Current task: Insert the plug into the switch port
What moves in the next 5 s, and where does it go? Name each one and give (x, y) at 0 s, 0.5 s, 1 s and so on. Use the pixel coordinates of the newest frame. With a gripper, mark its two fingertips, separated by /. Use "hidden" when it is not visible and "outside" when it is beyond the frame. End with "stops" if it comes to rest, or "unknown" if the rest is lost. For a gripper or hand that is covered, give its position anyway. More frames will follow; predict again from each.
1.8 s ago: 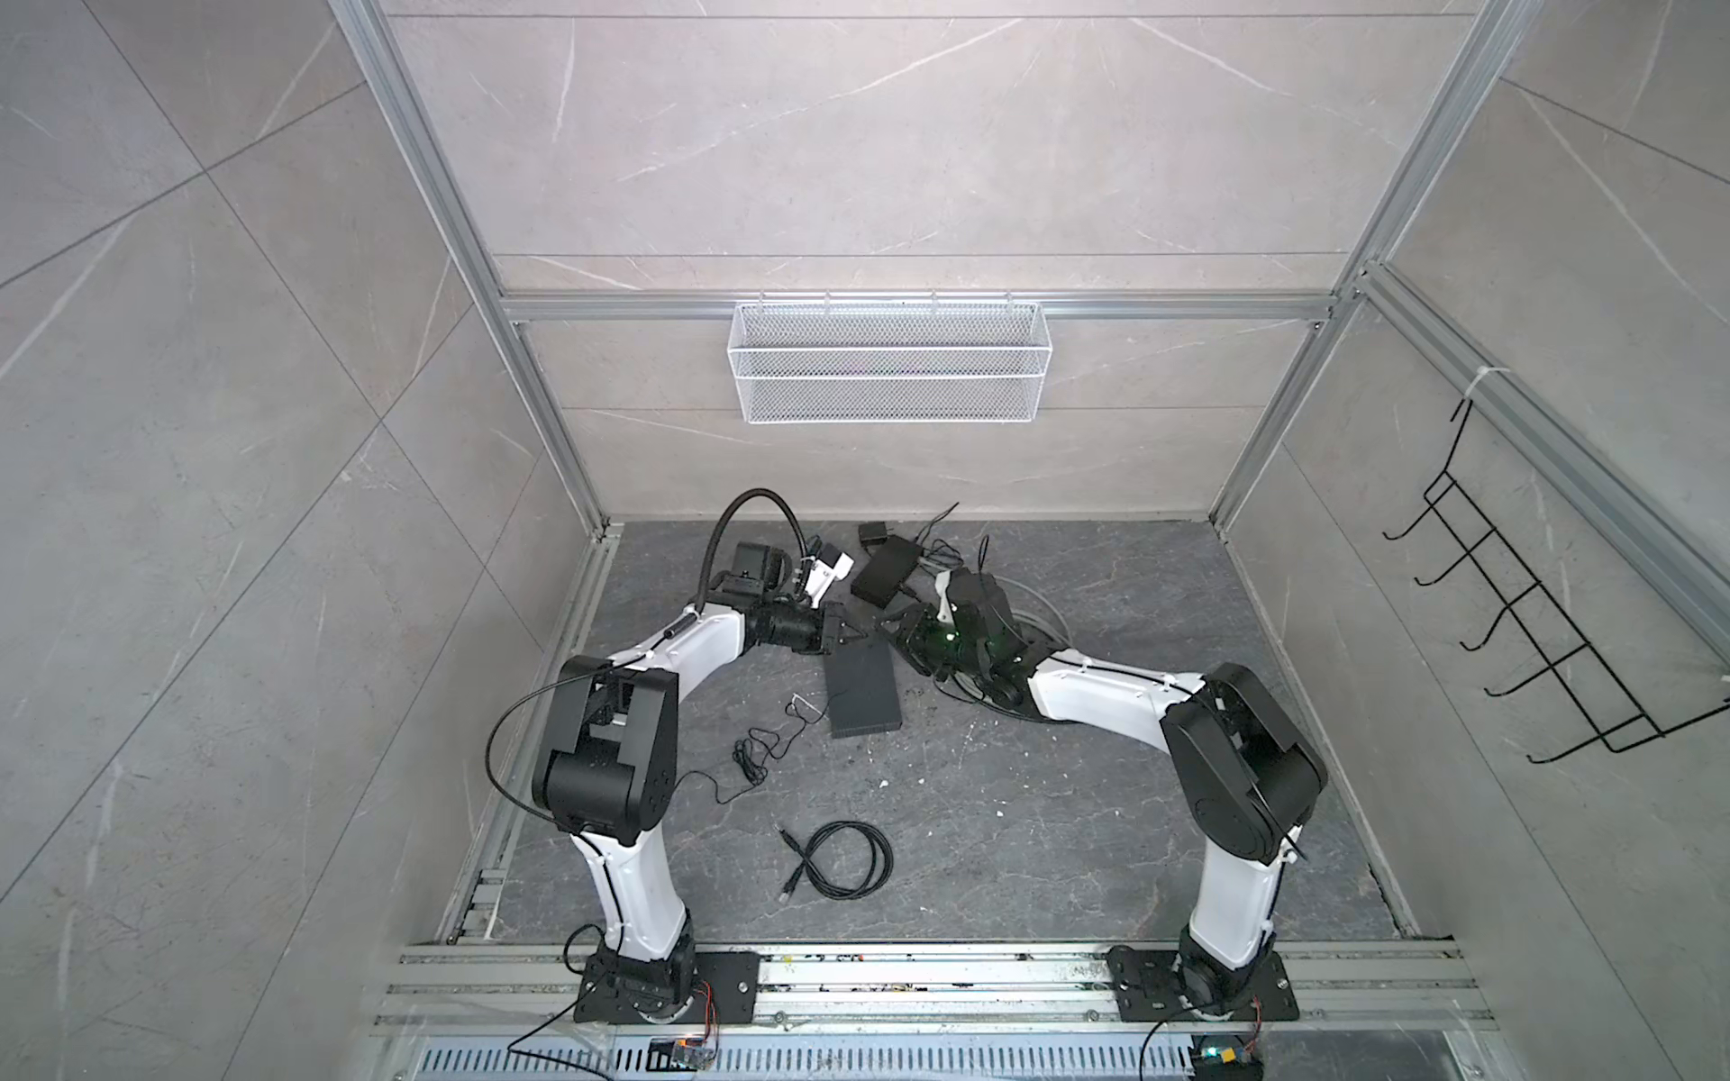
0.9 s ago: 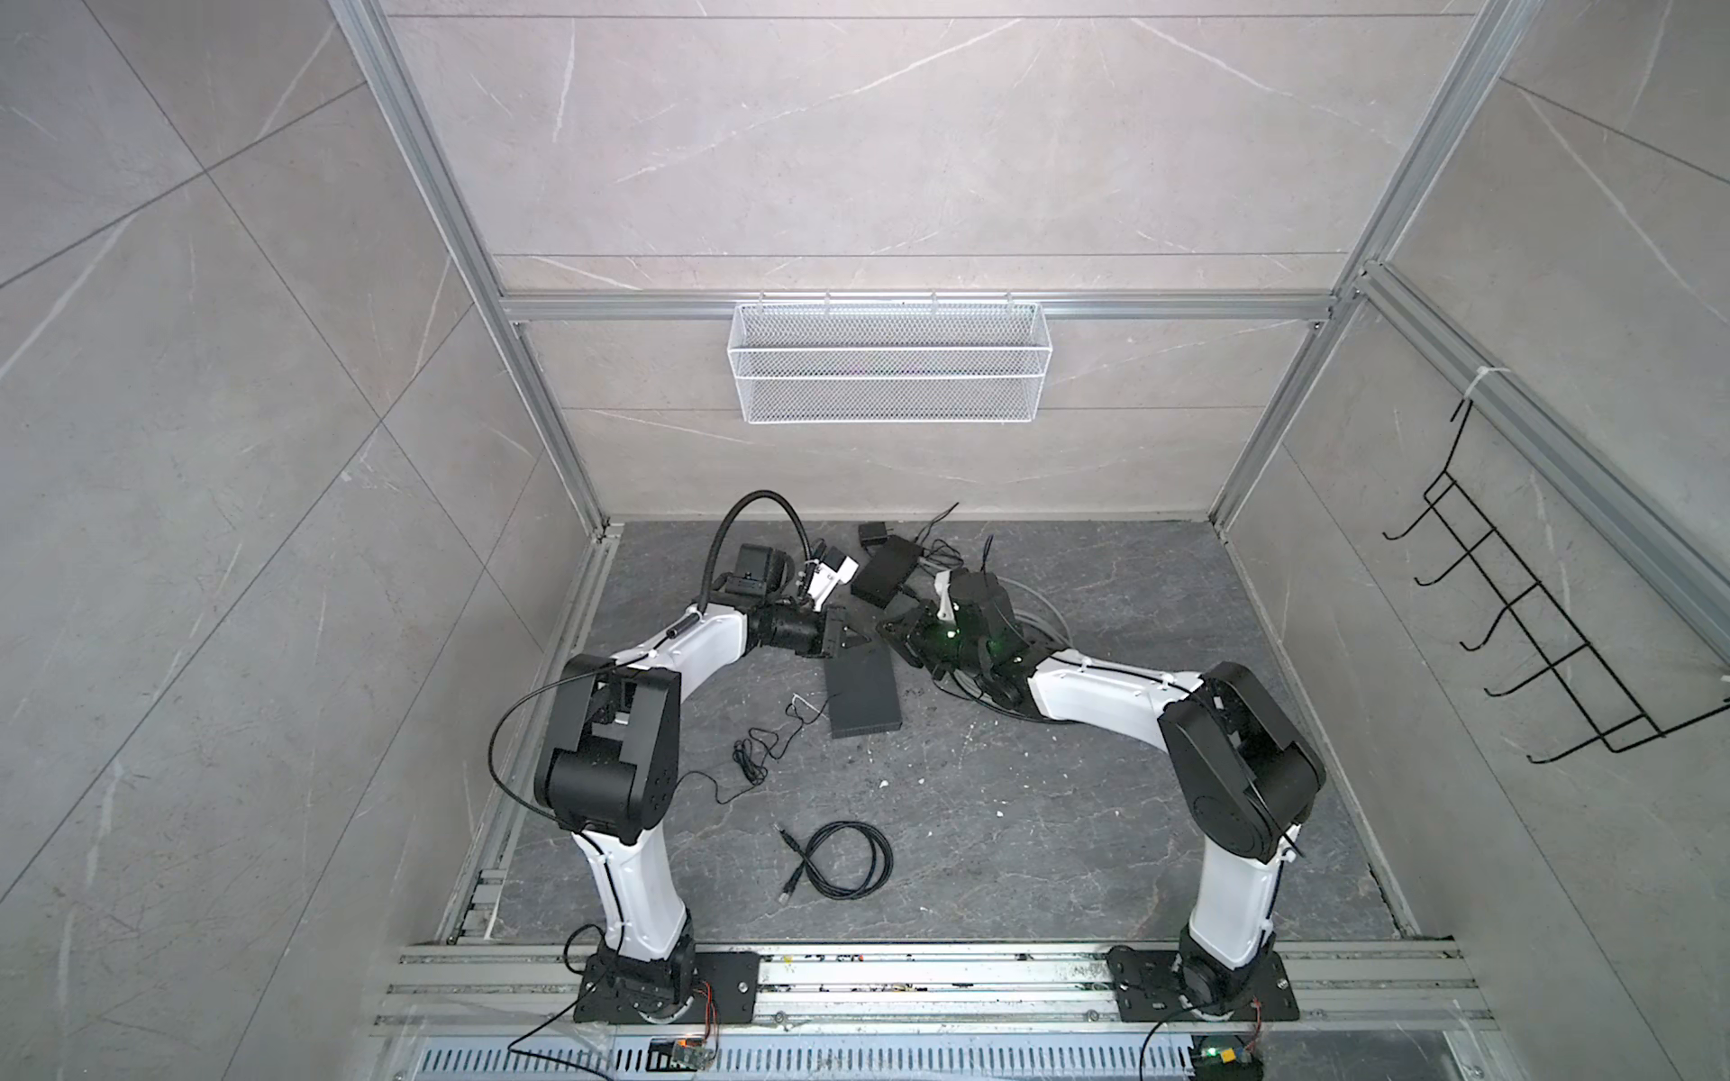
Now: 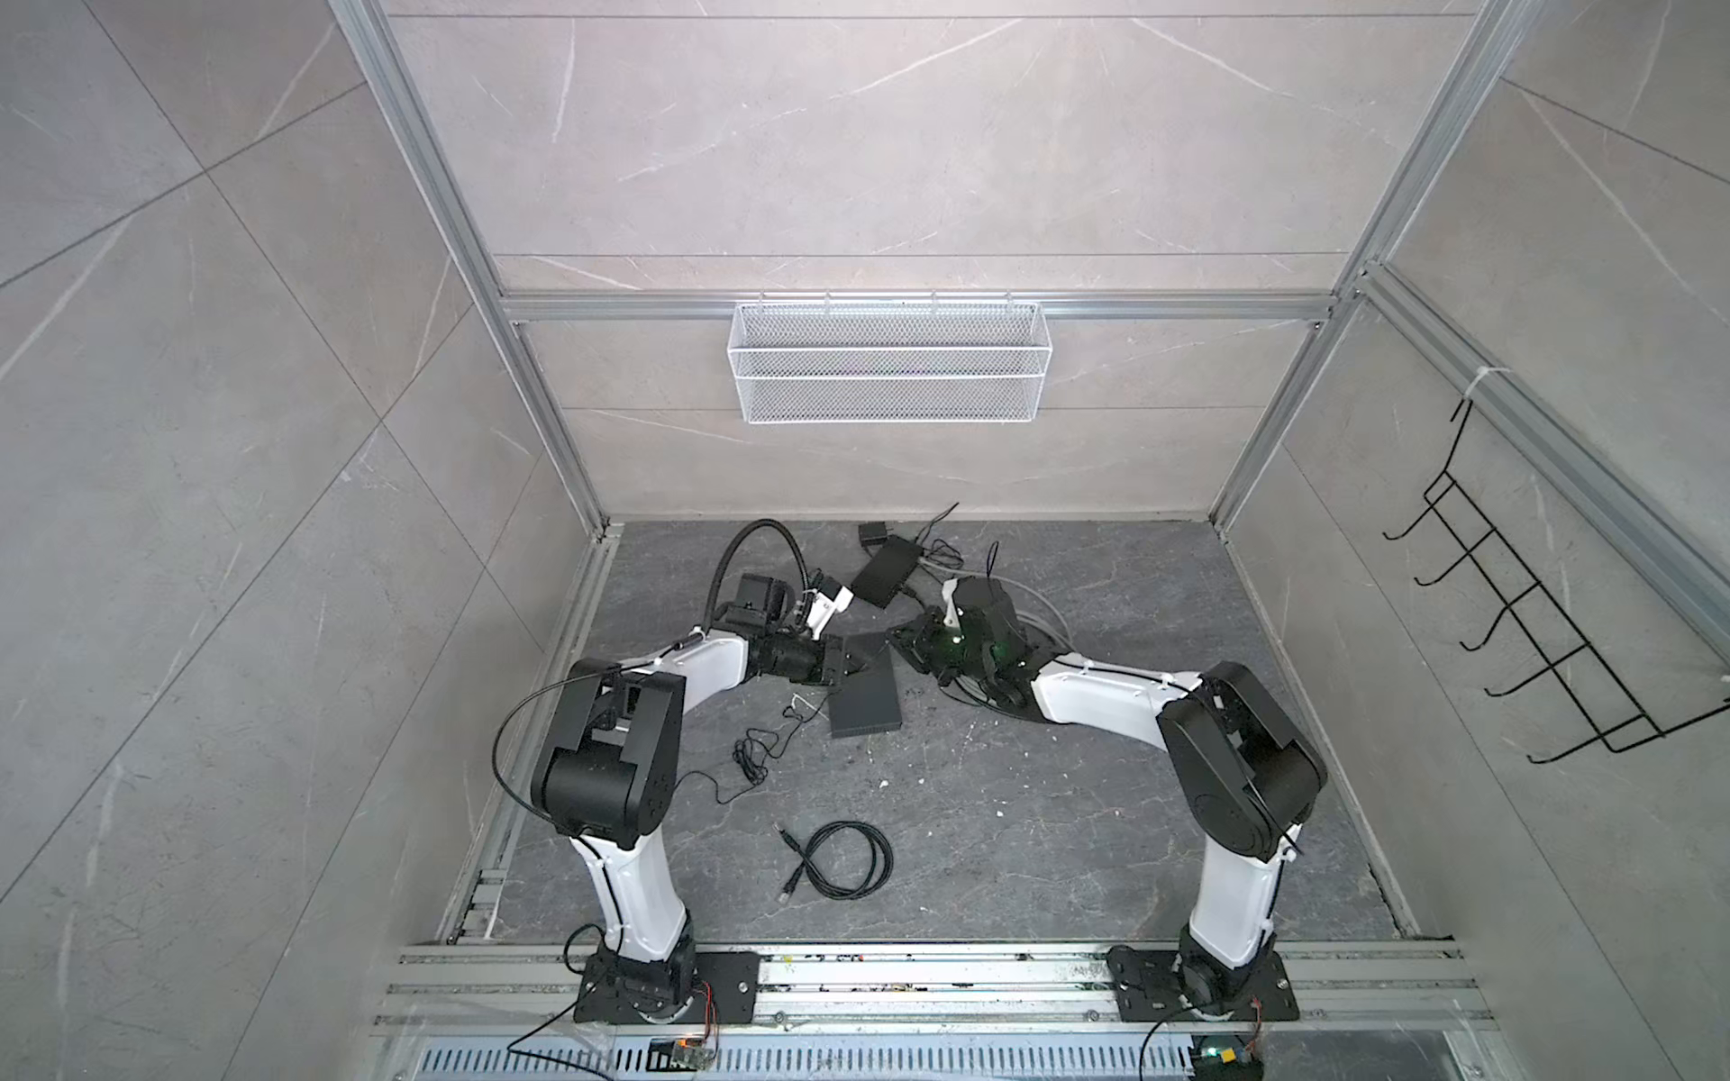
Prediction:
robot's left gripper: (864, 669)/(876, 669) (870, 666)/(878, 665) (874, 651)/(881, 650) (883, 661)/(889, 660) (883, 662)/(887, 661) (885, 660)/(886, 660) (855, 645)/(856, 645) (795, 721)/(796, 722) (804, 724)/(805, 725) (821, 715)/(823, 716) (804, 730)/(806, 730)
robot's right gripper: (887, 633)/(889, 637) (892, 638)/(895, 642) (895, 641)/(897, 644) (895, 640)/(897, 643) (895, 641)/(897, 644) (896, 643)/(898, 646) (904, 643)/(920, 656) (911, 653)/(931, 661) (903, 668)/(925, 674) stops

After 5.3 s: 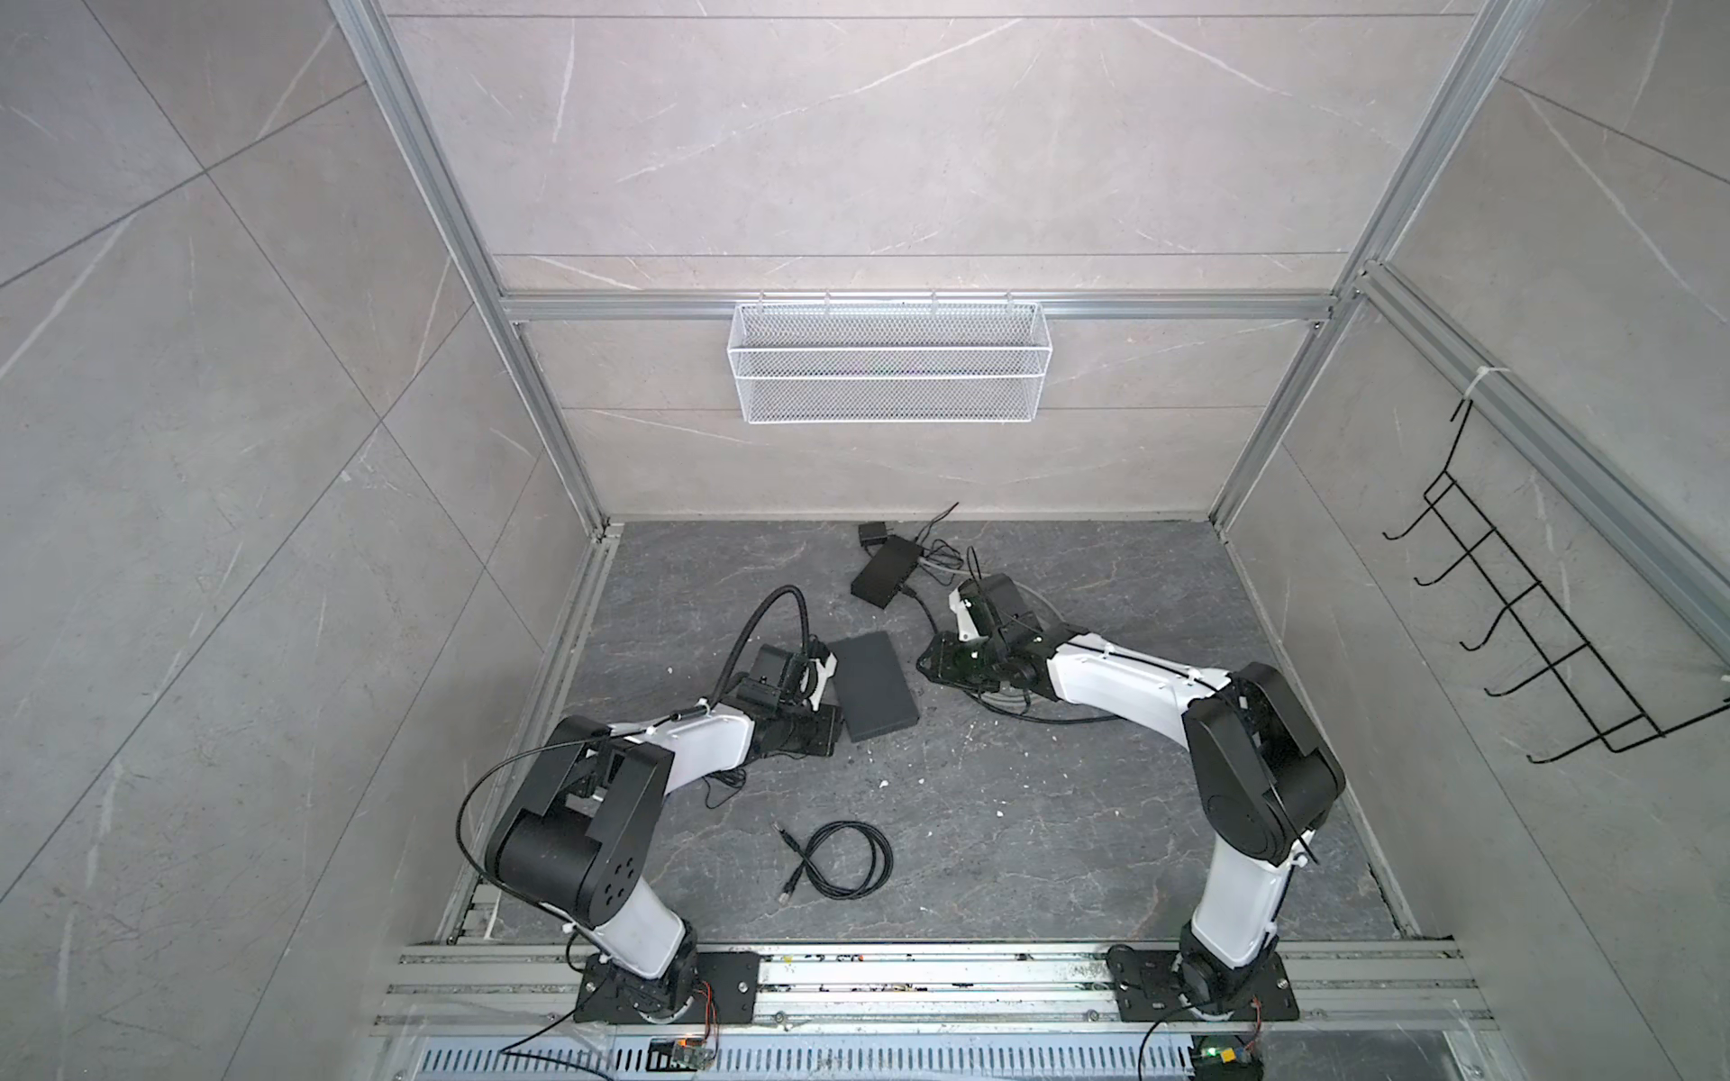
robot's right gripper: (918, 665)/(940, 670) (924, 670)/(948, 671) (914, 680)/(940, 678) (907, 680)/(933, 677) (905, 681)/(931, 677) (902, 691)/(927, 685) stops

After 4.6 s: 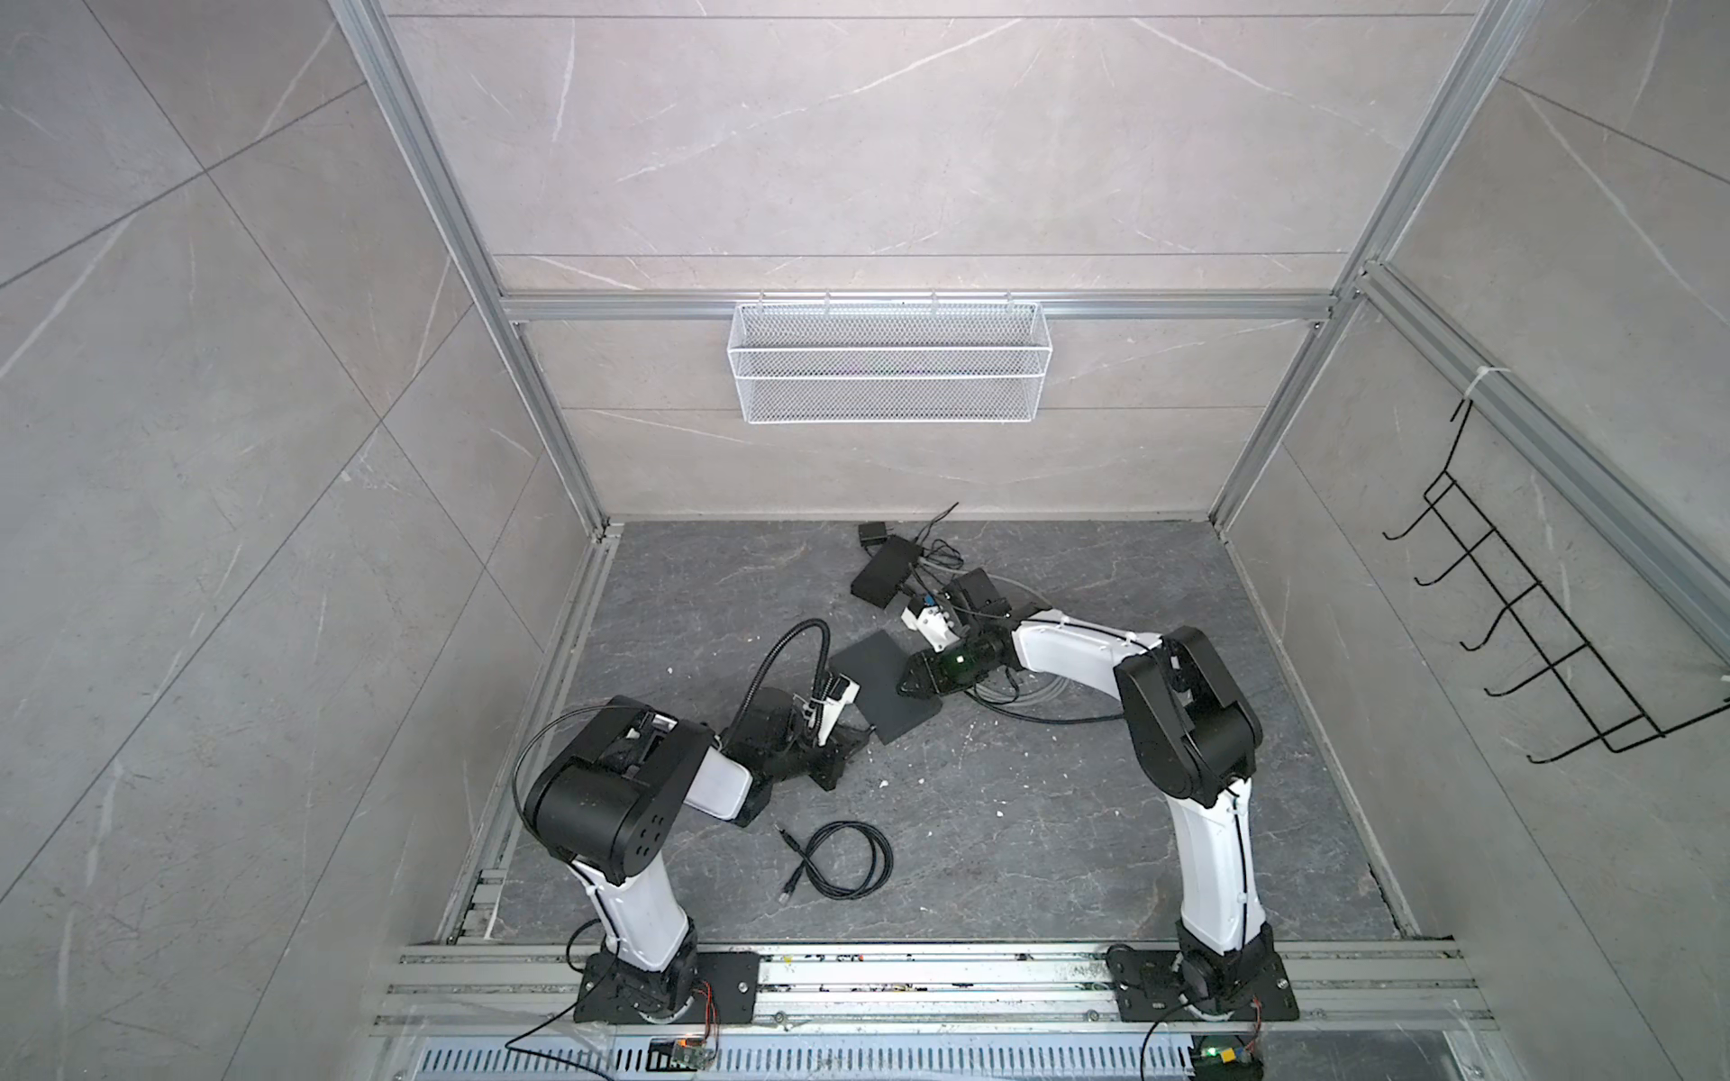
dark gray network switch: (884, 686) (884, 686) (882, 686) (881, 686) (879, 684) (878, 684) (878, 682) (870, 675) (867, 670) (860, 668) (848, 663)
robot's left gripper: (865, 739)/(867, 740) (866, 738)/(867, 739) (871, 736)/(872, 737) (871, 735)/(873, 736) (871, 735)/(872, 735) (872, 733)/(874, 734) (869, 732)/(870, 732) (813, 690)/(828, 694) (813, 640)/(830, 644) (761, 584)/(761, 584) (760, 654)/(777, 646)
robot's right gripper: (899, 693)/(920, 687) (898, 694)/(918, 686) (898, 691)/(916, 682) (899, 691)/(916, 683) (900, 692)/(915, 684) (901, 693)/(915, 685) (900, 691)/(916, 683) (869, 727)/(889, 729) (866, 724)/(889, 727) (875, 677)/(900, 679) (816, 706)/(842, 706)

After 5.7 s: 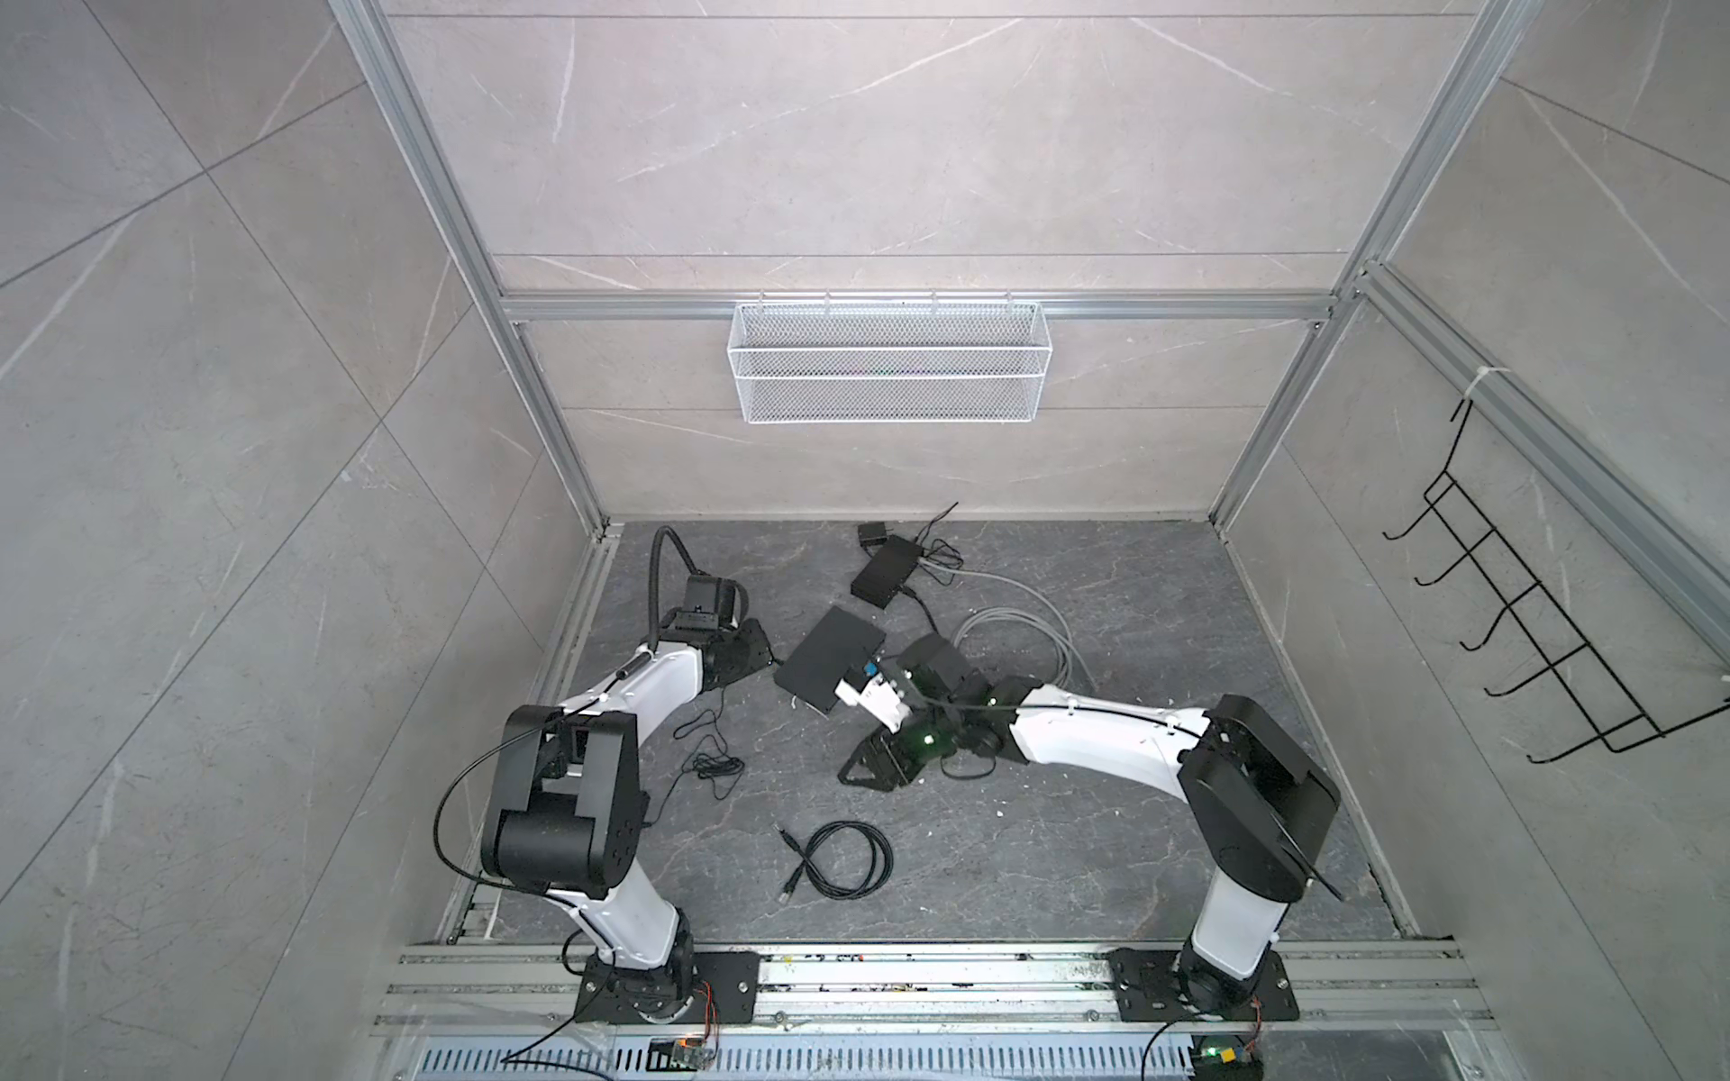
coiled black ethernet cable: (841, 859) (841, 859) (841, 857) (854, 839) (913, 776) (939, 750) stops
robot's left gripper: (745, 661)/(766, 650) (748, 684)/(770, 670) (740, 684)/(762, 669) (735, 689)/(759, 676) (819, 690)/(838, 682) (863, 723)/(877, 719) (866, 721)/(878, 717) (876, 705)/(887, 705) (883, 720)/(894, 721) stops
robot's right gripper: (841, 780)/(859, 762) (812, 859)/(828, 830) (788, 860)/(802, 837) (804, 837)/(808, 830) (874, 770)/(877, 766) (899, 739)/(901, 736) stops

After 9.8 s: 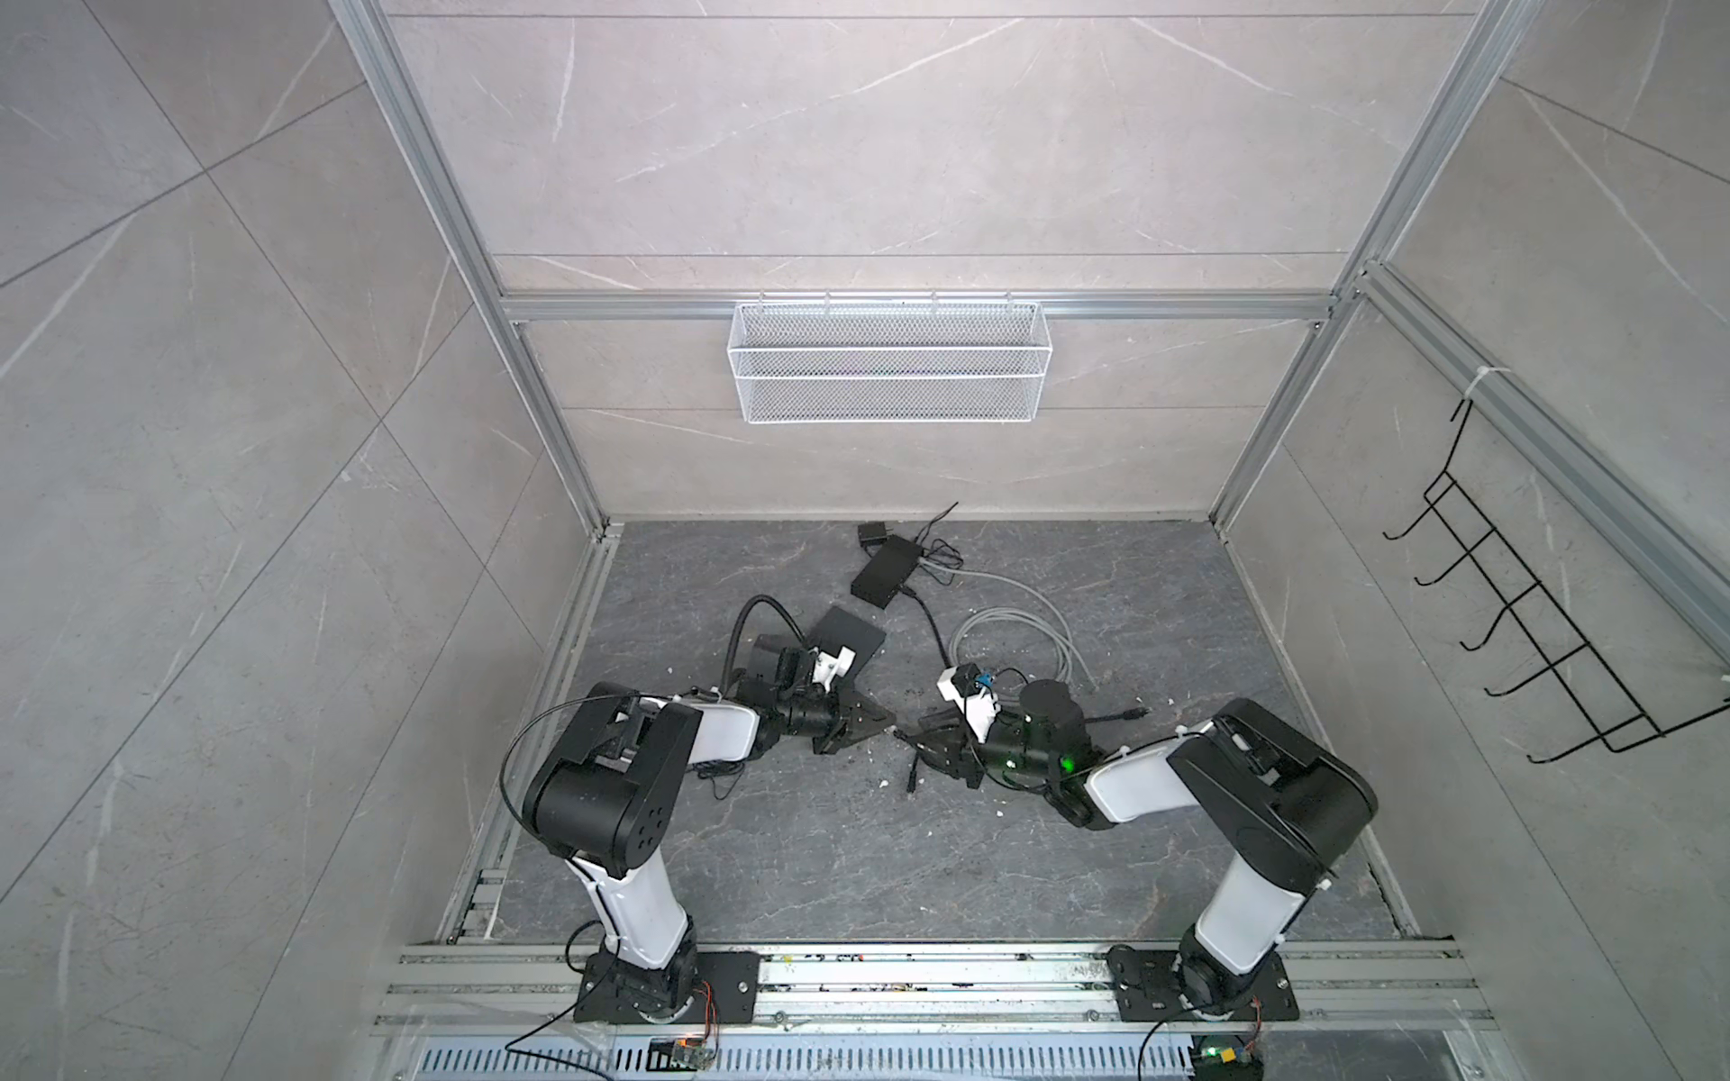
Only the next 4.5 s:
coiled black ethernet cable: (949, 751) (949, 751) (943, 754) (944, 751) (949, 750) (918, 737) (905, 732) (899, 730) stops
robot's left gripper: (891, 724)/(893, 722) (891, 725)/(892, 723) (891, 725)/(892, 723) (889, 725)/(892, 721) (832, 659)/(845, 649) (785, 630)/(804, 624) (800, 636)/(818, 631) stops
robot's right gripper: (909, 741)/(919, 724) (906, 745)/(914, 728) (899, 745)/(905, 732) (896, 742)/(898, 736) (900, 741)/(903, 736) (869, 725)/(873, 721) (853, 715)/(858, 711) (845, 712)/(850, 709) stops

